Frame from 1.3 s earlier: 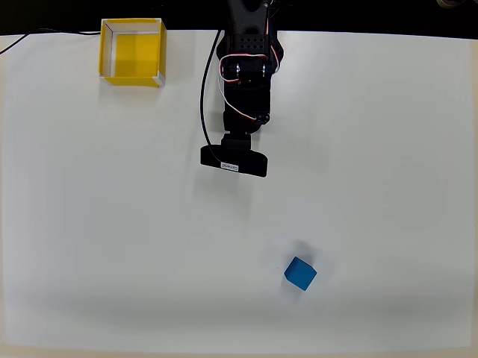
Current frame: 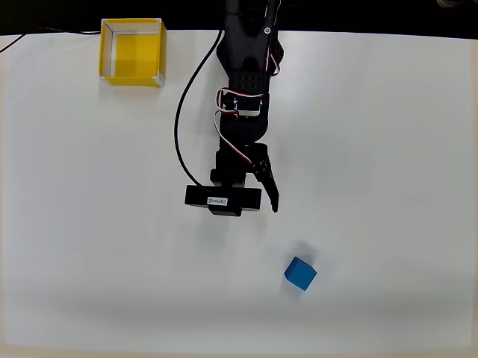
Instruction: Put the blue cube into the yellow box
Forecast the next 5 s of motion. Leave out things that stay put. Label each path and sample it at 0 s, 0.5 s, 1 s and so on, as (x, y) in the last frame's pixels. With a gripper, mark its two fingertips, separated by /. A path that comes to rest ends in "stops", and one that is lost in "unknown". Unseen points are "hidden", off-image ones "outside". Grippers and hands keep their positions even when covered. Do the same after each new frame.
blue cube: (300, 274) (300, 274) (300, 274) (300, 274) (300, 274) (300, 274) (299, 274) (284, 277) (217, 284) (103, 217) (85, 129)
gripper: (235, 210)/(267, 213) (258, 242)/(300, 241) (266, 264)/(308, 260) (272, 279)/(312, 275) (282, 289)/(322, 282) (289, 290)/(325, 284) (293, 292)/(314, 287) (283, 294)/(305, 291) (214, 307)/(238, 311) (84, 233)/(101, 251) (42, 97)/(45, 120)

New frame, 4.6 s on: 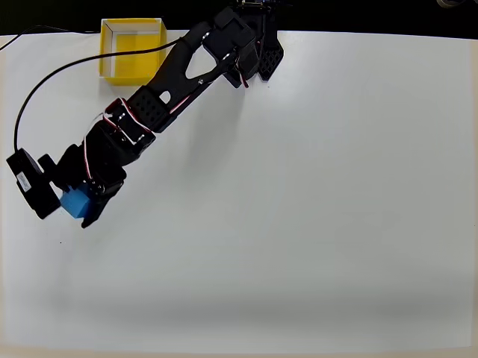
blue cube: (78, 201) (87, 111) (101, 55) (117, 52) (125, 48) (129, 55) (126, 60) stops
gripper: (63, 207)/(78, 226) (50, 75)/(51, 99) (95, 46)/(92, 68) (117, 47)/(113, 68) (122, 41)/(117, 61) (127, 41)/(122, 65) (131, 40)/(128, 66) (142, 42)/(142, 43) (173, 121)/(173, 121) (238, 148)/(238, 148) (241, 138)/(241, 138)

